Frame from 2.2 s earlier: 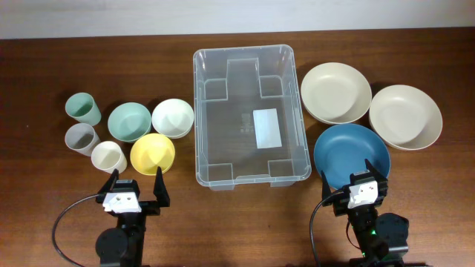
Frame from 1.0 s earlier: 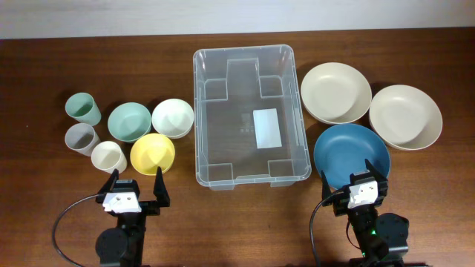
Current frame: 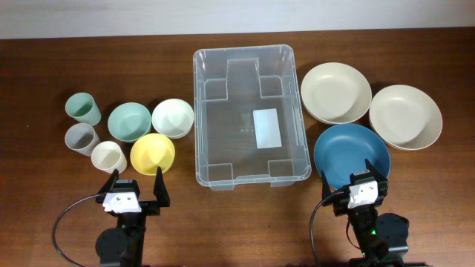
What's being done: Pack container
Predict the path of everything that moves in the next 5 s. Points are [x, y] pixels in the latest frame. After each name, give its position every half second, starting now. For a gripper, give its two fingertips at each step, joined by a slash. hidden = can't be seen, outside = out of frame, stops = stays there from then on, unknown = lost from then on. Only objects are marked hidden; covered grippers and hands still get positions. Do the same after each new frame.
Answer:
robot's right gripper: [323, 171]/[362, 161] [335, 160]/[377, 156] [372, 131]/[421, 136] [405, 143]/[446, 159] [387, 148]/[418, 167] [371, 158]/[392, 168] [374, 163]/[388, 169] [380, 166]/[384, 167] [380, 168]/[384, 170] [381, 172]/[381, 172] [405, 153]/[411, 155]

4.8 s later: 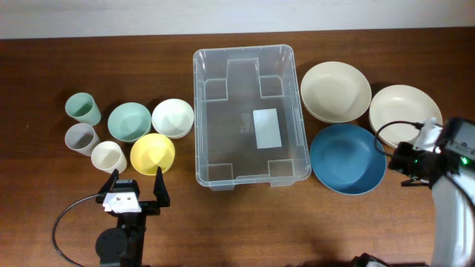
large blue bowl: [348, 159] [348, 159] [348, 159] [348, 157] [349, 149] [366, 142] [368, 122] [303, 92] [255, 90] [248, 91] [246, 97]
large cream bowl: [336, 92] [336, 92] [336, 92] [336, 88] [334, 74] [333, 70] stops
robot's right gripper: [398, 158]/[398, 158] [393, 142]/[430, 159] [380, 159]/[405, 172] [368, 164]/[383, 170] [372, 167]/[372, 167] [399, 158]/[399, 158] [408, 131]/[408, 131] [327, 75]/[327, 75] [285, 75]/[285, 75] [274, 77]/[274, 77] [264, 83]/[275, 79]

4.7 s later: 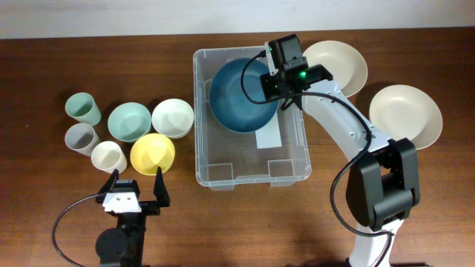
large blue bowl: [245, 95] [247, 99] [249, 104] stops
robot's right gripper: [272, 81]/[272, 81] [260, 83]/[276, 77] [327, 49]/[353, 48] [439, 74]/[468, 88] [450, 113]/outside [419, 129]/[442, 144] [422, 130]/[440, 143] [427, 141]/[428, 141] [436, 138]/[436, 138] [472, 103]/outside [421, 122]/[451, 141]

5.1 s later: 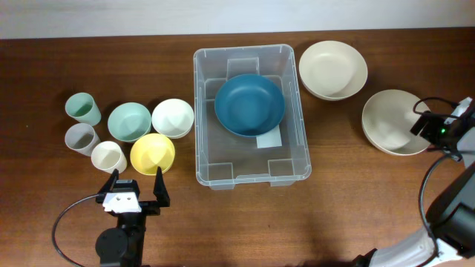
large cream bowl: [399, 122] [399, 123] [398, 123] [396, 121] [394, 120] [394, 120] [394, 120] [389, 123] [407, 90] [298, 78] [275, 88]
robot's right gripper: [417, 126]/[446, 144] [420, 135]/[429, 140] [431, 142]/[431, 142] [448, 119]/[448, 119] [452, 106]/outside [420, 126]/[443, 142] [412, 131]/[426, 139] [416, 135]/[416, 135] [439, 94]/[439, 94] [328, 64]/[328, 64] [286, 66]/[286, 66]

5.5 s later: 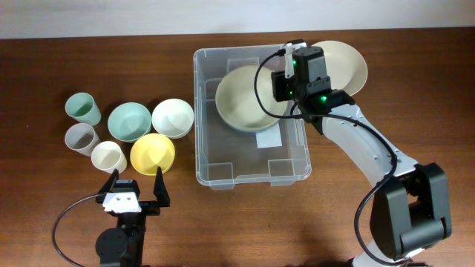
large cream bowl: [333, 70] [333, 70] [333, 70] [333, 70] [333, 70] [333, 70] [331, 76] [347, 86] [358, 90] [359, 91] [357, 95]
robot's right gripper: [271, 76]/[289, 71] [294, 52]/[317, 49] [375, 57]/[400, 65] [349, 82]/[371, 91] [350, 83]/[365, 90] [349, 87]/[363, 93] [357, 90]/[357, 90] [384, 98]/[384, 98] [405, 88]/[424, 101] [376, 102]/[396, 111] [381, 108]/[381, 108]

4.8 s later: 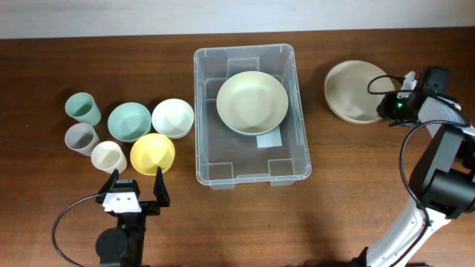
large cream bowl: [360, 92] [358, 93] [358, 70] [303, 71] [278, 86] [252, 101] stops
robot's right gripper: [379, 109]/[385, 111] [383, 107]/[383, 107] [403, 65]/[403, 65] [315, 63]/[315, 63] [279, 78]/[279, 78] [268, 82]/[296, 75] [372, 68]/[413, 75] [396, 74]/[436, 85] stops

